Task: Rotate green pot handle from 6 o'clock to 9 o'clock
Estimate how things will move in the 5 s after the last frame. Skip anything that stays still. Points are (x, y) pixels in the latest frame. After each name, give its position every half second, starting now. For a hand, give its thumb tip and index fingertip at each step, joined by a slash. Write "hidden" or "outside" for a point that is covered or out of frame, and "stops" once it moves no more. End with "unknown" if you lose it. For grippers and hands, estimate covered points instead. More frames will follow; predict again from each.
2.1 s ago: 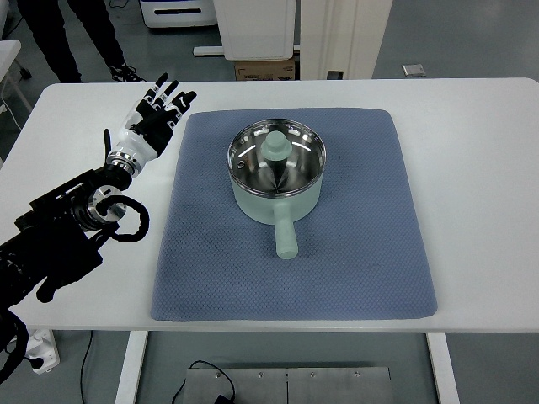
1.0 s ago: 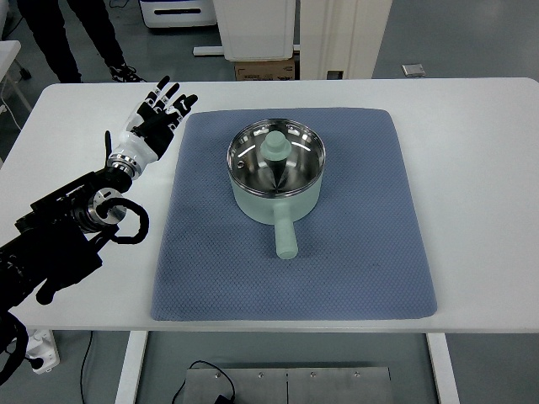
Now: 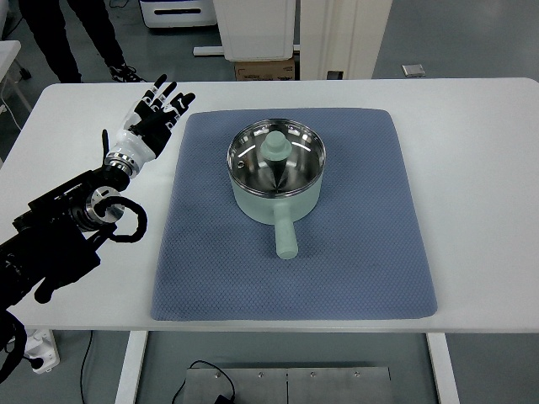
black and white robot hand: (194, 95)/(181, 94) (188, 88)/(175, 86) (189, 66)/(180, 53) (198, 51)/(196, 29) (243, 86)/(252, 45) (284, 159)/(321, 88) (296, 239)/(374, 162) (270, 273)/(369, 232) (255, 279)/(349, 253) (241, 283)/(330, 269) (241, 279)/(330, 269)

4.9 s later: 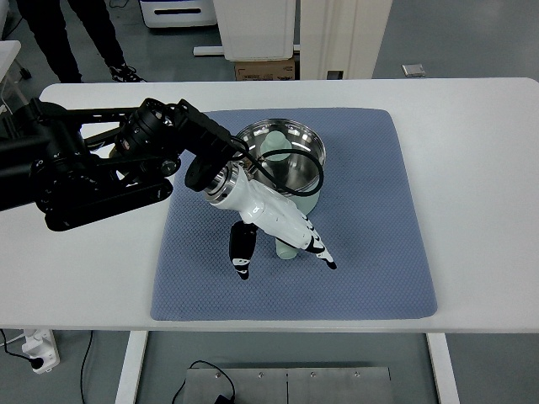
green pot with lid: (277, 177) (274, 178) (269, 178) (264, 176) (259, 172) (254, 168) (251, 165) stops
black and white robot hand: (245, 279)/(335, 268) (222, 282)/(309, 277) (192, 268)/(278, 266) (167, 257)/(253, 259) (146, 239)/(229, 241) (132, 222)/(212, 222) (138, 226)/(218, 224) (159, 252)/(244, 248) (214, 265)/(308, 244) (255, 203)/(328, 168) (258, 111)/(291, 75)

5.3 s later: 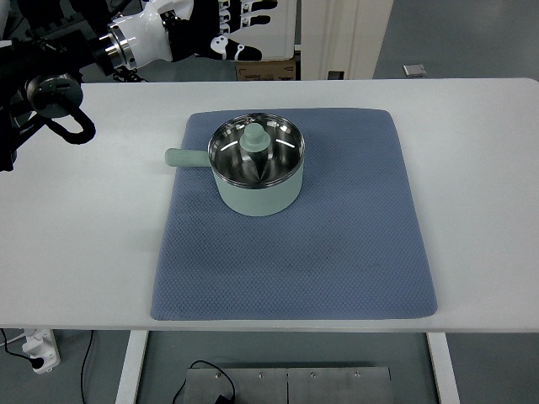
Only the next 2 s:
black and white robot hand: (260, 56)/(269, 19) (209, 52)/(202, 30) (184, 64)/(169, 53) (170, 80)/(150, 77) (175, 94)/(156, 93)

